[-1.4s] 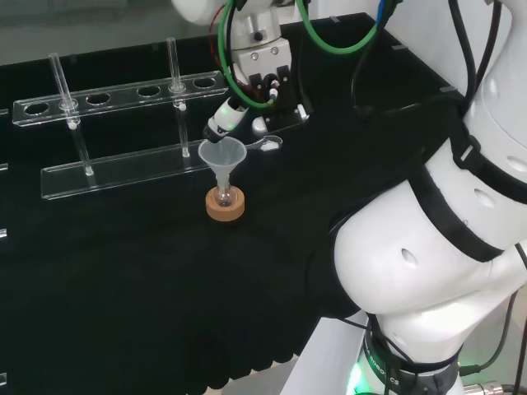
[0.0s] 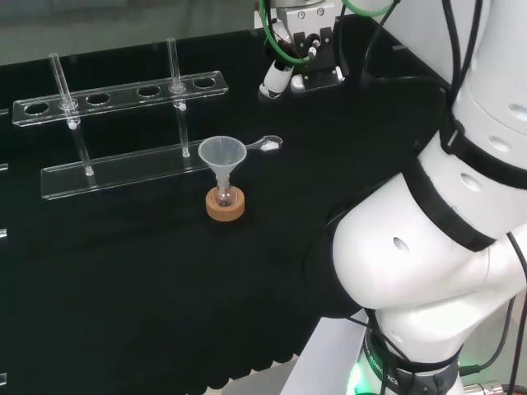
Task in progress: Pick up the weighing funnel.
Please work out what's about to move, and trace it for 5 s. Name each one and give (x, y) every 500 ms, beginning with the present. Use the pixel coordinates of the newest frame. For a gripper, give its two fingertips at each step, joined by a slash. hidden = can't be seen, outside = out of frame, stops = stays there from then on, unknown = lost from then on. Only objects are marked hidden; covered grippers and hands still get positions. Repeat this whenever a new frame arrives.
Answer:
robot gripper: (266, 99)/(263, 83) (268, 113)/(264, 97) (269, 127)/(265, 110) (270, 142)/(266, 123) (269, 148)/(265, 130) (267, 151)/(263, 133) (267, 153)/(263, 134) (268, 153)/(264, 135) (268, 153)/(264, 135) (269, 152)/(265, 137) (271, 151)/(268, 139)

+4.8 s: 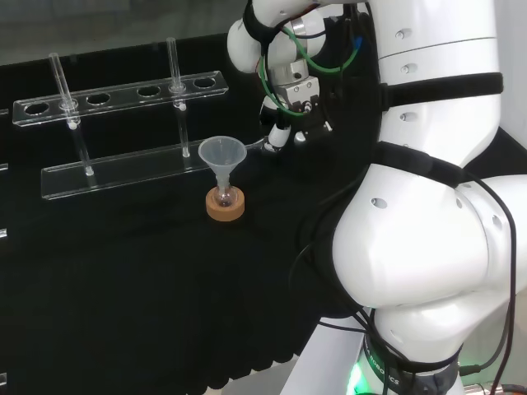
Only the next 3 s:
glass weighing funnel with white powder: (263, 144) (263, 144) (263, 144) (259, 142) (261, 133) (266, 123) (274, 111)
robot gripper: (270, 151)/(267, 138) (271, 151)/(268, 141) (270, 151)/(267, 143) (267, 151)/(264, 142) (270, 143)/(268, 135) (276, 133)/(274, 125) (285, 121)/(282, 113)

